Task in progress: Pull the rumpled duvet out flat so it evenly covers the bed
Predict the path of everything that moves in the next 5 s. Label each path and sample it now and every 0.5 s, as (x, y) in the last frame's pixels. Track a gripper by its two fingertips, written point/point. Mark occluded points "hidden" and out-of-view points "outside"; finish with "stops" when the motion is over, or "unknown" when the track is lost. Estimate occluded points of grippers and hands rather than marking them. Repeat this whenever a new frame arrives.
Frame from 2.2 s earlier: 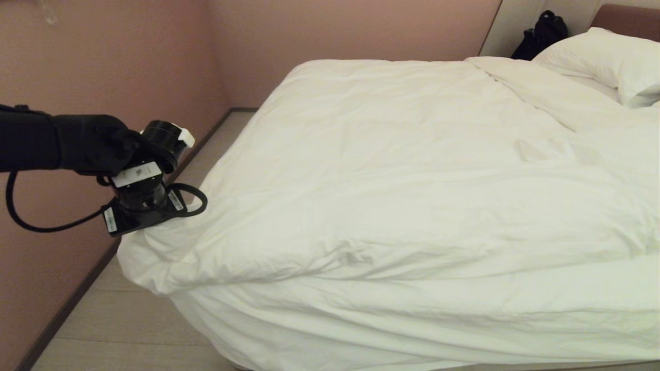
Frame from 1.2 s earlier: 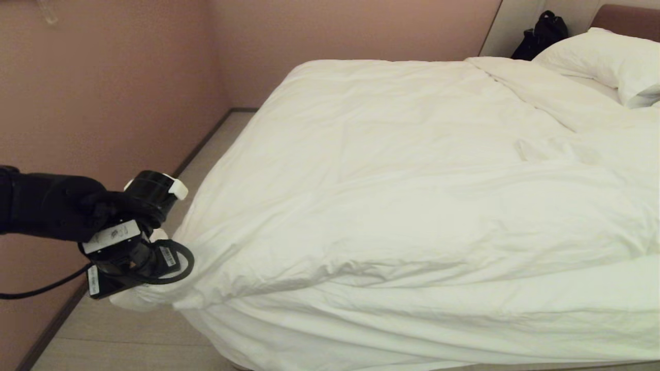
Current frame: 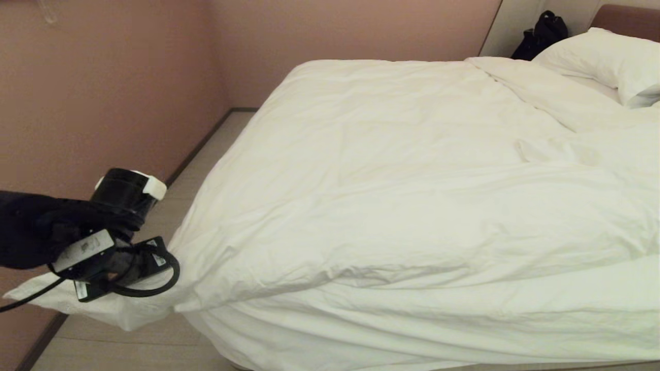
robot's left gripper: (125, 279)/(168, 262) (123, 220)/(176, 194) (168, 186)/(214, 165) (211, 166)/(213, 165) (231, 170)/(232, 170) (253, 172)/(254, 173) (259, 171)/(273, 180) (269, 188)/(288, 209) (286, 195)/(305, 223) (292, 200)/(311, 229) (296, 212)/(314, 241)

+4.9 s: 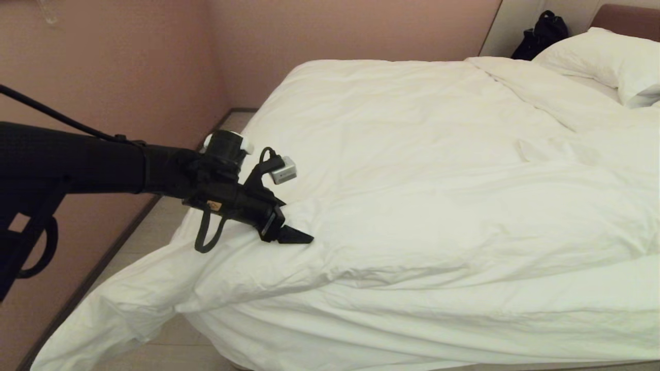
robot's left gripper: (296, 210)/(314, 239) (300, 222)/(318, 253) (300, 224)/(318, 256) (302, 229)/(315, 253) (308, 240)/(309, 242) (306, 241)/(307, 243) (306, 262)/(307, 265) (299, 288)/(300, 291) (293, 309)/(294, 313) (295, 313)/(296, 317) (292, 302)/(300, 336)

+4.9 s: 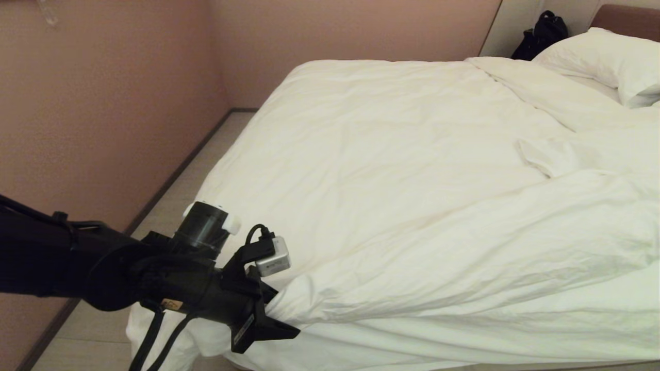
white duvet: (402, 198) (402, 198) (402, 199) (402, 199) (402, 199) (402, 199) (402, 199) (402, 200) (401, 203) (400, 208) (399, 211)
robot's left gripper: (292, 305)/(299, 332) (289, 290)/(301, 336) (274, 230)/(298, 278) (261, 180)/(295, 192) (282, 195)/(283, 195) (287, 215)/(288, 215) (295, 247)/(296, 247) (300, 270)/(301, 270) (298, 301)/(299, 301) (286, 352)/(288, 352) outside

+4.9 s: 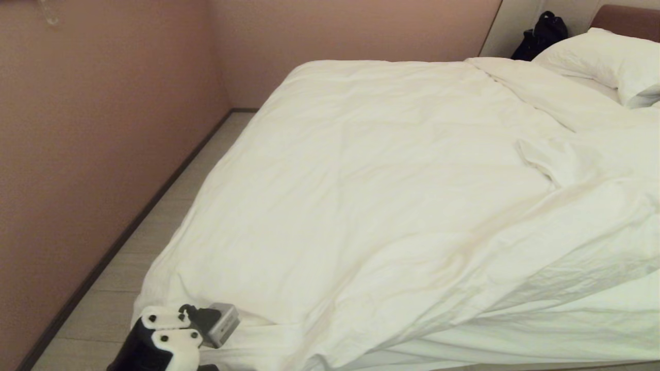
white duvet: (399, 211) (399, 211) (399, 211) (402, 216) (407, 222) (414, 227) stops
robot's left gripper: outside (234, 308)/(235, 308) (217, 295)/(219, 294) (221, 331)/(223, 331) outside outside (242, 306)/(244, 306) (173, 326)/(175, 326) (188, 364)/(190, 364) (172, 349)/(174, 348) (172, 356)/(174, 356)

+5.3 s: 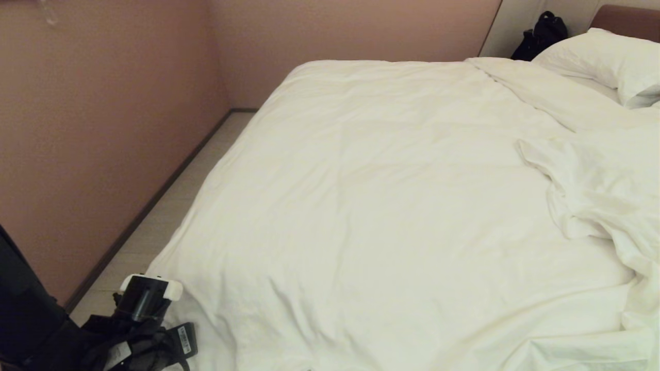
robot's left gripper: (183, 345)/(185, 345) outside outside outside outside outside outside outside (94, 347)/(97, 346) (18, 350)/(20, 349) outside

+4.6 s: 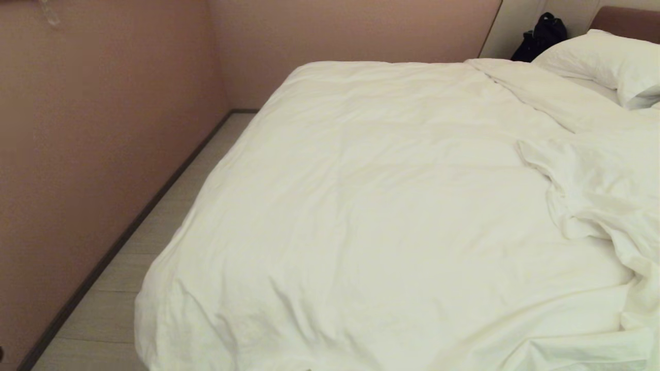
robot's left gripper: (2, 346)/(5, 346) outside outside outside outside outside stops

